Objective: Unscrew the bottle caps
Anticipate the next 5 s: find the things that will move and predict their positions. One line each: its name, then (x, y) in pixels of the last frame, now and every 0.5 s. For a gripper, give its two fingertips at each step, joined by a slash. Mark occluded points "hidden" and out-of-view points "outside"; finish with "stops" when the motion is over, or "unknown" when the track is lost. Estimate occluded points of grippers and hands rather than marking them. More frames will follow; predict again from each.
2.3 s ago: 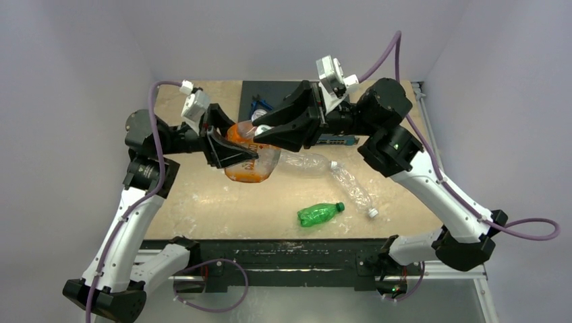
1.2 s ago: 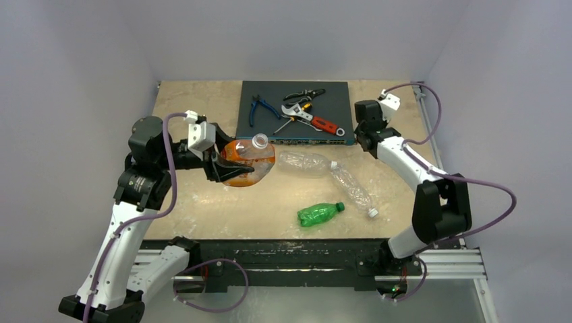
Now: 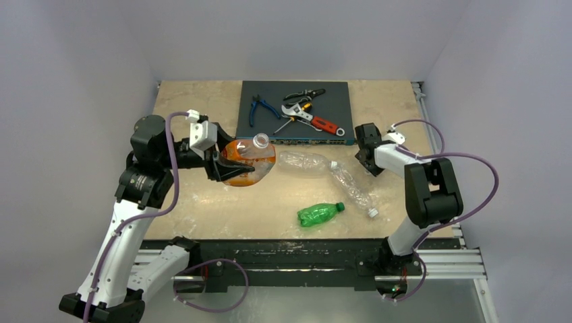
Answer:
orange-labelled plastic bottle: (248, 161) (250, 159) (252, 158) (251, 160) (253, 162) (257, 147) (260, 145) (258, 147) stops
robot's left gripper: (254, 153)/(255, 167) (255, 150)/(256, 163) (257, 150)/(259, 162) (258, 152)/(258, 165) (254, 142)/(257, 174) (216, 108)/(240, 134) (217, 114)/(241, 139) (218, 115)/(242, 140) (218, 115)/(241, 141) (218, 115)/(242, 141) (223, 113)/(245, 139)
robot's right gripper: (366, 160)/(376, 170) (351, 126)/(368, 139) (286, 136)/(296, 117) (257, 156)/(259, 130) (250, 143)/(252, 135) (243, 129)/(249, 123) (247, 121)/(254, 117) (247, 129)/(254, 125) (244, 135)/(258, 127) (242, 138)/(265, 126) (272, 114)/(299, 116)

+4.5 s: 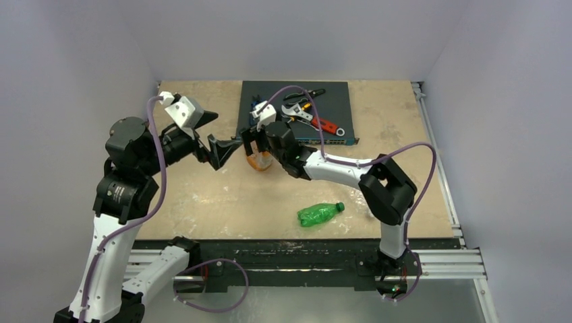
clear bottle with blue-and-white cap: hidden (307, 162) (307, 162) (308, 164) (310, 165) (312, 162) (314, 150) (291, 110) (266, 108) (243, 108) (235, 115)
robot's left gripper: (218, 115)/(242, 141) (222, 113)/(245, 138) (227, 120)/(246, 148) (230, 123)/(248, 152) (230, 126)/(247, 156) (232, 128)/(247, 159) (241, 125)/(252, 157) (248, 133)/(257, 161) (253, 132)/(259, 158) (256, 134)/(256, 156) (256, 143)/(256, 156)
robot's right gripper: (242, 139)/(264, 127) (269, 113)/(296, 114) (291, 143)/(313, 156) (296, 153)/(314, 169) (298, 152)/(316, 169) (306, 161)/(316, 170) (305, 147)/(314, 154) (279, 113)/(290, 117) (246, 114)/(256, 109) (228, 121)/(237, 114) (219, 126)/(239, 105)

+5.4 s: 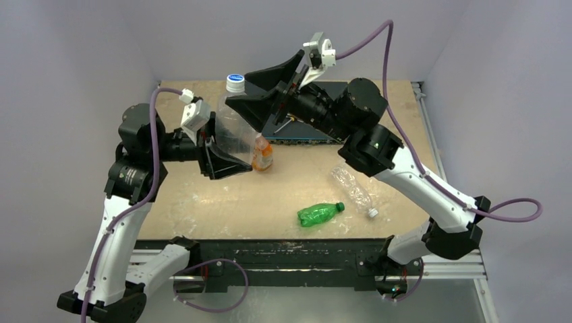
clear bottle with blue-and-white cap: (235, 125) (238, 139) (242, 149) (238, 146) (237, 139) (234, 131) (236, 134) (240, 146) (238, 143) (232, 127) (228, 120)
robot's left gripper: (252, 150)/(253, 165) (249, 144)/(253, 175) (252, 133)/(257, 160) (256, 148)/(257, 158) (249, 137)/(253, 149) (243, 132)/(249, 144) (244, 132)/(250, 142) (255, 143)/(257, 155) (257, 152)/(256, 164) (239, 122)/(246, 132) (236, 122)/(244, 132)
robot's right gripper: (226, 100)/(243, 77) (216, 115)/(224, 98) (229, 132)/(237, 115) (223, 127)/(233, 109) (223, 100)/(243, 88) (231, 101)/(241, 95) (232, 99)/(241, 95) (237, 114)/(243, 105) (241, 130)/(245, 106) (228, 91)/(249, 74) (228, 92)/(235, 88)

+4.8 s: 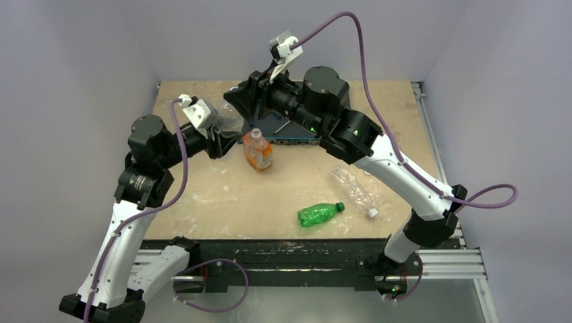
clear bottle with blue-and-white cap: (228, 120) (232, 129) (239, 144) (240, 145) (232, 129) (228, 120) (228, 119) (232, 125) (239, 146) (239, 145) (234, 131)
robot's left gripper: (236, 122)/(244, 132) (237, 123)/(245, 132) (259, 144)/(259, 156) (258, 156)/(254, 169) (242, 128)/(248, 141) (235, 121)/(243, 132) (235, 119)/(243, 129) (237, 121)/(244, 131) (257, 150)/(256, 163) (255, 147)/(255, 160) (242, 125)/(248, 137)
robot's right gripper: (226, 92)/(239, 83) (226, 92)/(233, 87) (242, 113)/(245, 103) (244, 129)/(244, 109) (231, 84)/(251, 64) (227, 86)/(245, 75) (227, 91)/(237, 85) (224, 94)/(231, 88) (241, 130)/(239, 118) (248, 137)/(247, 103) (214, 96)/(235, 77)

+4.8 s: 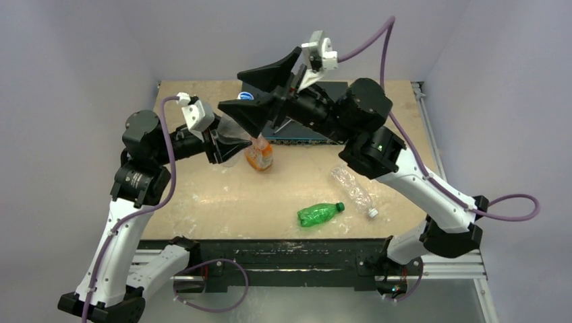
clear bottle with blue-and-white cap: (234, 132) (232, 129) (231, 127) (233, 133) (235, 139) (237, 148) (235, 162) (232, 150) (229, 136) stops
robot's left gripper: (246, 129)/(251, 141) (241, 125)/(248, 137) (241, 126)/(248, 138) (239, 117)/(251, 139) (245, 122)/(250, 132) (255, 135)/(255, 148) (253, 155)/(249, 169) (253, 129)/(254, 141) (244, 119)/(250, 130) stops
robot's right gripper: (221, 101)/(238, 74) (225, 97)/(239, 87) (232, 97)/(237, 93) (228, 105)/(235, 99) (227, 106)/(235, 100) (232, 120)/(236, 111) (236, 152)/(232, 139) (239, 111)/(251, 79) (220, 94)/(240, 80) (222, 93)/(236, 84) (223, 94)/(232, 87)

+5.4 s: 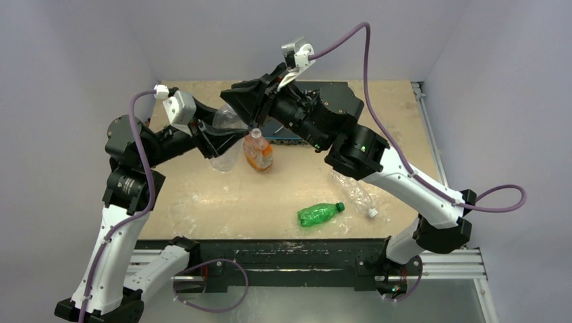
clear bottle with blue-and-white cap: (228, 133) (228, 133) (231, 138) (235, 151) (235, 156) (230, 137) (224, 125) (223, 124) (228, 137) (234, 151) (230, 142)
robot's left gripper: (242, 117)/(248, 129) (242, 117)/(248, 128) (243, 119)/(249, 131) (253, 138)/(253, 151) (254, 151)/(250, 165) (243, 118)/(249, 130) (234, 111)/(243, 122) (233, 111)/(242, 121) (242, 122)/(248, 135) (253, 144)/(253, 158) (243, 128)/(249, 139)
robot's right gripper: (222, 93)/(230, 87) (221, 92)/(230, 86) (222, 95)/(230, 89) (232, 120)/(234, 108) (239, 139)/(236, 122) (230, 84)/(253, 62) (225, 93)/(241, 83) (223, 99)/(231, 93) (232, 113)/(237, 104) (241, 141)/(239, 122) (235, 93)/(251, 76)

